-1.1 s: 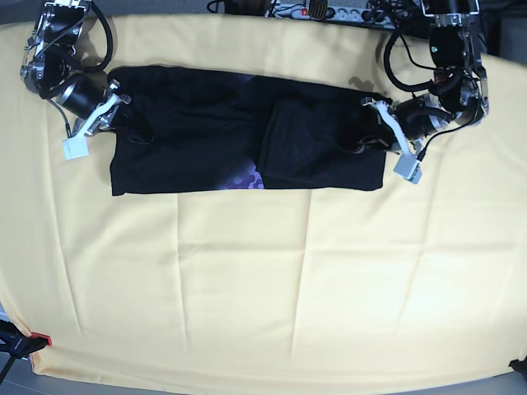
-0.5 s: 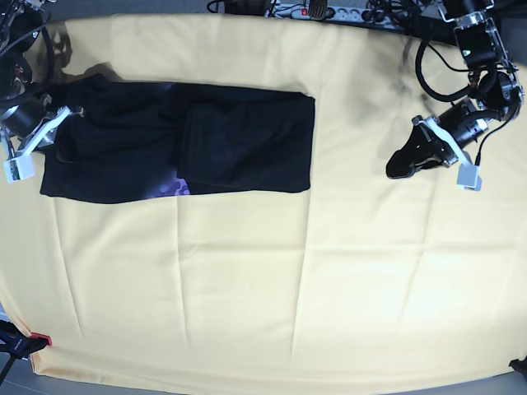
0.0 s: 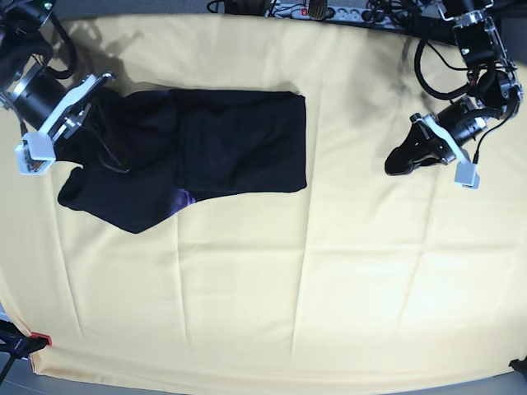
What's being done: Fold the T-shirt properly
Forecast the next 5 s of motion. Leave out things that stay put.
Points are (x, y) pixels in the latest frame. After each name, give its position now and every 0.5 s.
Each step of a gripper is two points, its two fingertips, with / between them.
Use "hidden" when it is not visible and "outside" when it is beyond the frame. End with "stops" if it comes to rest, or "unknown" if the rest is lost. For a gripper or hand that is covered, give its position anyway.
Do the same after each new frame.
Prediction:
black T-shirt with colorful print: (181, 150) (230, 149) (259, 144) (266, 142) (266, 142) (259, 156) (253, 178) (256, 190) stops
robot's left gripper: (386, 177)/(386, 177) (380, 164)/(380, 164) (381, 163)/(380, 163) (375, 154)/(375, 154) (271, 80)/(270, 79) (268, 99)/(268, 99) (290, 182)/(290, 182) (293, 216)/(293, 216) (335, 206)/(335, 206) (388, 122)/(388, 121) outside
robot's right gripper: (124, 169)/(121, 172) (255, 151)/(252, 155) (352, 126)/(335, 159) (286, 215)/(285, 216) (251, 239)/(250, 240) (241, 195)/(240, 196) (213, 171)/(212, 172) (212, 152)/(211, 153) (177, 163)/(176, 164) (94, 93)/(93, 93) outside

